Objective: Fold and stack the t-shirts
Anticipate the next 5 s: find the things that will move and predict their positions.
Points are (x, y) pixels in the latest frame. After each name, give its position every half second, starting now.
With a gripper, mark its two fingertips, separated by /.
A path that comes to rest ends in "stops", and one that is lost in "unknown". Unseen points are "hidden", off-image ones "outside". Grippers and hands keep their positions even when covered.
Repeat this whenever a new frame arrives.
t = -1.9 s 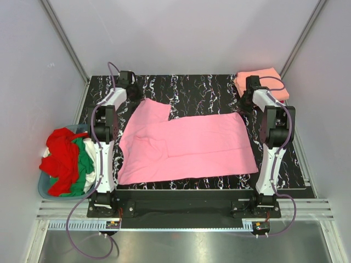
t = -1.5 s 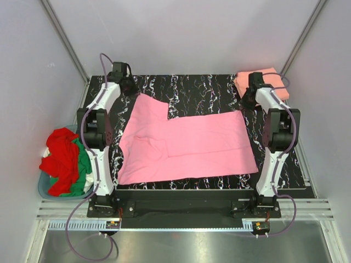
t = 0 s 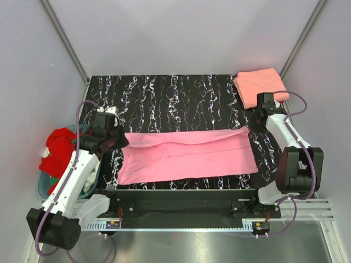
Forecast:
robot's left gripper: (128, 142)/(128, 142) (126, 151)/(126, 151) (119, 167)/(131, 163) (121, 161)/(135, 155) (129, 152)/(136, 147) (128, 146)/(134, 142) (128, 146)/(134, 142) (128, 144)/(134, 141) (129, 141)/(134, 138) (121, 138)/(134, 133) (136, 150)/(146, 146)
robot's right gripper: (250, 129)/(250, 129) (252, 134)/(252, 134) (249, 140)/(261, 148) (229, 127)/(245, 135) (157, 134)/(171, 132) (146, 145)/(157, 141) (146, 145)/(150, 144) (156, 153)/(156, 153) (162, 168)/(170, 163) (165, 147)/(180, 139) (191, 143)/(203, 142)

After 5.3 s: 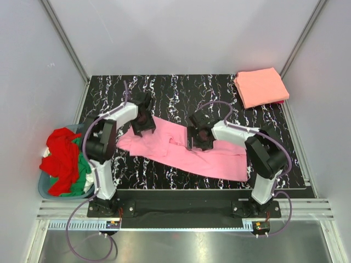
pink t-shirt: (186, 150) (179, 158) (179, 158) (181, 155) (192, 132) (194, 127) (194, 127) (194, 127) (194, 127) (194, 127) (192, 132)
robot's left gripper: (142, 136)/(152, 132) (163, 99)/(179, 96) (130, 107)/(148, 102) (125, 131)/(144, 128) (128, 140)/(146, 136) (134, 143)/(152, 140) (151, 161)/(166, 159) (163, 167)/(175, 165) (167, 170)/(177, 168) (173, 171)/(173, 171) (173, 180)/(173, 180)
robot's right gripper: (189, 150)/(202, 151) (168, 152)/(187, 151) (167, 119)/(179, 118) (164, 120)/(173, 122) (187, 90)/(194, 95) (184, 85)/(196, 92) (208, 101)/(222, 109) (216, 164)/(225, 171) (213, 169)/(217, 172) (216, 170)/(216, 171) (215, 177)/(215, 177)

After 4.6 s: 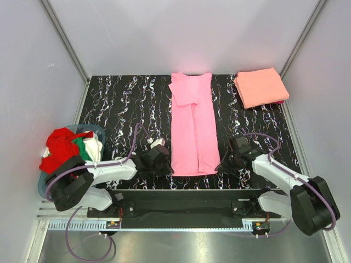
pink t-shirt: (194, 127) (192, 133) (191, 130) (191, 123) (190, 119) stops
robot's left gripper: (173, 171)/(173, 171) (172, 181)/(172, 181) (169, 151)/(169, 151) (167, 129)/(167, 129) (168, 125)/(168, 125) (168, 122)/(170, 122) (152, 104)/(167, 101) (171, 141)/(181, 140) (168, 145)/(181, 143) (160, 145)/(175, 143) (163, 153)/(176, 149)
robot's right gripper: (216, 170)/(216, 170) (214, 178)/(214, 178) (210, 149)/(210, 149) (209, 125)/(209, 125) (209, 124)/(209, 124) (207, 120)/(208, 120) (210, 104)/(224, 110) (206, 142)/(208, 143) (200, 136)/(211, 142) (206, 137)/(220, 143) (207, 143)/(218, 149)

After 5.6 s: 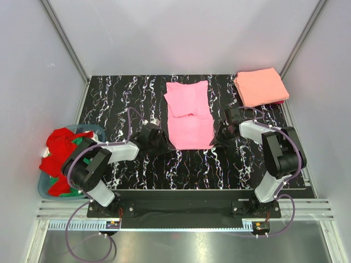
pink t-shirt: (189, 117) (190, 122) (190, 130) (191, 138) (192, 136) (192, 134) (193, 138) (195, 144) (195, 138) (195, 134) (192, 125)
robot's left gripper: (170, 150)/(175, 148) (172, 153)/(172, 153) (171, 166)/(171, 166) (168, 151)/(168, 151) (165, 130)/(165, 130) (167, 127)/(167, 127) (175, 160)/(175, 160) (177, 171)/(177, 171) (172, 149)/(172, 149) (169, 131)/(169, 131) (167, 123)/(167, 123)
robot's right gripper: (211, 145)/(212, 146) (212, 147)/(212, 147) (219, 159)/(219, 159) (221, 144)/(221, 144) (216, 124)/(216, 124) (214, 119)/(214, 119) (227, 146)/(227, 146) (228, 159)/(228, 159) (224, 136)/(224, 136) (217, 118)/(217, 118) (212, 108)/(212, 108)

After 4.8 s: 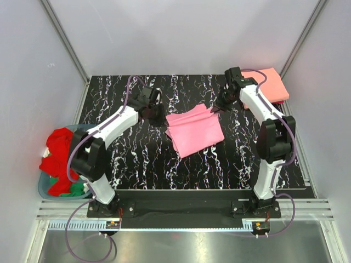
pink t-shirt: (195, 130) (186, 115) (185, 113) (184, 114) (179, 118) (178, 119) (178, 119) (178, 119) (178, 119) (176, 116) (174, 107)
robot's left gripper: (168, 125)/(168, 125) (157, 108)/(164, 104) (147, 113)/(160, 105) (149, 133)/(163, 126) (143, 132)/(157, 126) (131, 140)/(148, 136) (140, 123)/(154, 118) (146, 110)/(157, 104) (153, 106)/(157, 103) (155, 102)/(155, 102) (155, 74)/(156, 74)
robot's right gripper: (213, 112)/(213, 112) (195, 85)/(207, 92) (201, 96)/(214, 103) (204, 111)/(212, 115) (191, 128)/(200, 133) (199, 109)/(212, 116) (196, 102)/(206, 107) (194, 102)/(201, 106) (193, 104)/(196, 105) (195, 108)/(195, 108) (195, 89)/(195, 89)

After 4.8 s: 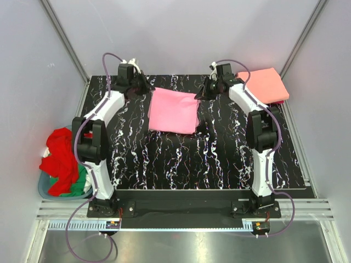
pink t-shirt: (173, 111) (174, 100) (174, 100) (174, 101) (176, 110) (179, 119) stops
robot's left gripper: (154, 88)/(154, 88) (148, 81)/(158, 74) (148, 79)/(159, 73) (149, 95)/(161, 90) (158, 119)/(166, 115) (143, 124)/(156, 119) (147, 113)/(158, 110) (152, 109)/(161, 105) stops
robot's right gripper: (196, 98)/(196, 98) (196, 85)/(206, 93) (195, 87)/(205, 94) (188, 100)/(197, 106) (194, 113)/(197, 115) (196, 115)/(208, 120) (195, 93)/(206, 96) (194, 100)/(202, 102) (192, 101)/(200, 103) (192, 89)/(200, 92) (190, 96)/(197, 98)

